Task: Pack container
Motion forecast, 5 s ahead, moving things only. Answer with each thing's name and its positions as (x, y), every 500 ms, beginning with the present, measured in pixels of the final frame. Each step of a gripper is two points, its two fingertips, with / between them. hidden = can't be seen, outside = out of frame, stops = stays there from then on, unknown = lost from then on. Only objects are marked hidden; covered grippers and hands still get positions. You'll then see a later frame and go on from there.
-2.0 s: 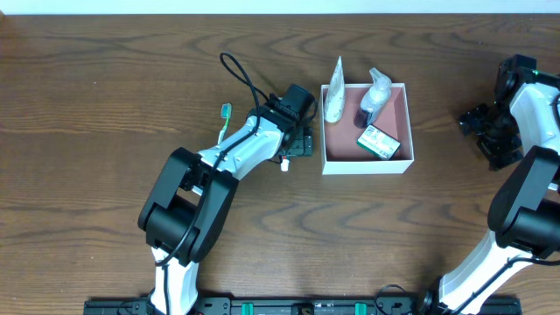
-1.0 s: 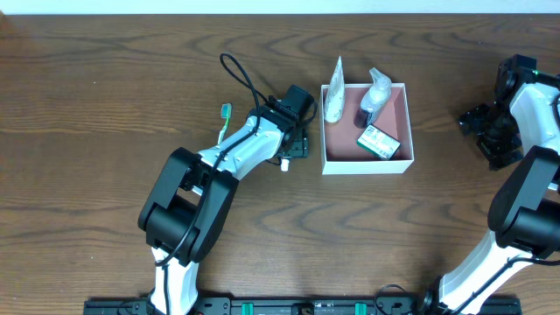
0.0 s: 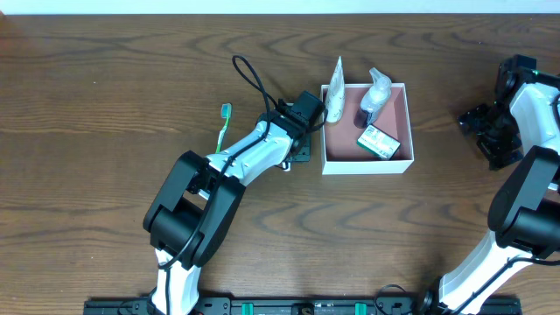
teal and white toothpaste tube: (289, 143) (289, 143) (289, 141) hidden (301, 186) stops
robot's left gripper: (289, 144)/(301, 145) (291, 144)/(299, 145) (289, 141)/(297, 142) (285, 99)/(292, 99) (288, 113)/(298, 115) (289, 154)/(310, 159) (291, 172)/(312, 175) (293, 187)/(313, 191) (294, 190)/(315, 194) (294, 192)/(314, 195) (300, 192)/(310, 194)

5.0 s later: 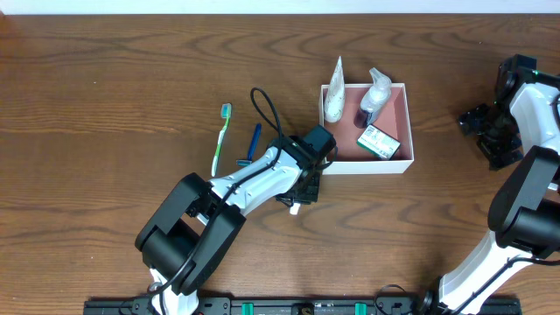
teal and white toothpaste tube: (301, 186) (299, 186) (290, 140) (353, 115) (360, 121) (354, 137) (352, 141) stops
robot's left gripper: (300, 192)/(310, 194) (301, 193)/(307, 194) (294, 141)/(301, 143) (361, 130)/(368, 134) (366, 133)/(372, 137) (360, 127)/(378, 141) (304, 120)/(341, 141) (215, 107)/(255, 112) (225, 116)/(259, 122) (234, 121)/(267, 126) (235, 124)/(268, 130)

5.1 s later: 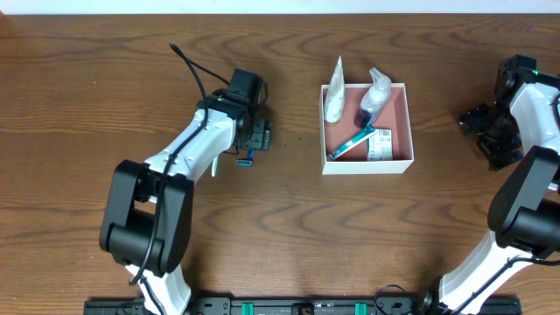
blue razor: (251, 145) (251, 145) (251, 145) (251, 145) (251, 145) (251, 145) (258, 139) (294, 106) (367, 116) hidden (363, 142)
robot's left gripper: (236, 127)/(268, 132) (236, 129)/(268, 134) (239, 130)/(270, 135) (239, 131)/(271, 136) (241, 133)/(269, 138) (251, 135)/(260, 136) (253, 138)/(256, 138) (294, 104)/(296, 104) (378, 119)/(379, 121) (366, 121)/(377, 128) (347, 121)/(373, 139)

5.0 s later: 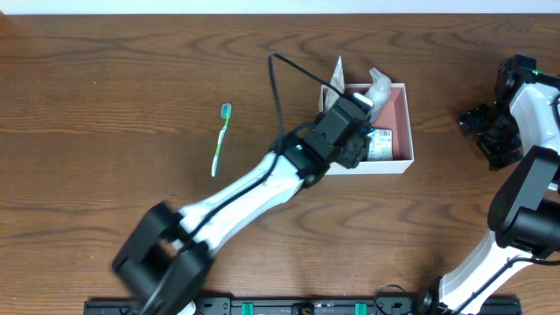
robot's left gripper: (347, 121)/(373, 139) (219, 102)/(260, 112) (186, 116)/(223, 116) (202, 125)/(236, 126) (206, 130)/(239, 131) (206, 130)/(239, 131) (206, 127)/(239, 128) (206, 129)/(239, 130) (206, 130)/(239, 131) stops

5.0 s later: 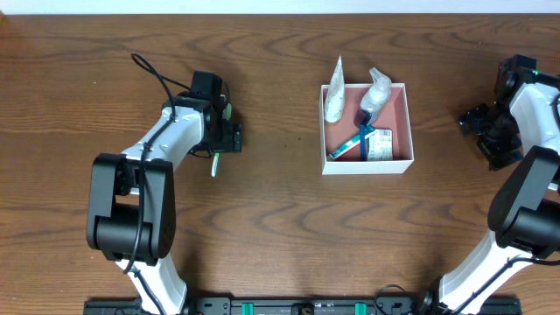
green and white toothbrush: (220, 140) (220, 140) (220, 140) (220, 140) (220, 140) (220, 140) (220, 140) (219, 133) (242, 107) (328, 83) (353, 104)
robot's left gripper: (206, 135)/(239, 136) (208, 136)/(238, 137) (209, 136)/(239, 137) (210, 136)/(235, 137) (210, 138)/(235, 139) (215, 139)/(230, 139) (220, 139)/(226, 139) (222, 138)/(223, 138) (238, 93)/(239, 93) (351, 104)/(352, 105) (364, 116)/(365, 117)

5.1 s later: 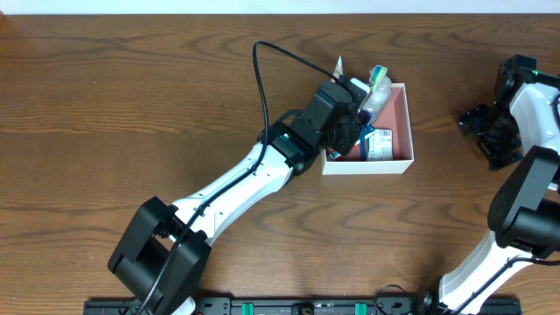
green and white toothbrush: (358, 108) (357, 134) (369, 153) stops
robot's left gripper: (363, 115)/(365, 116) (355, 108)/(369, 118) (327, 104)/(366, 131) (227, 126)/(278, 146) (223, 131)/(274, 151) (192, 135)/(241, 148) (160, 165)/(207, 172) (153, 168)/(203, 176) (159, 172)/(206, 179) stops

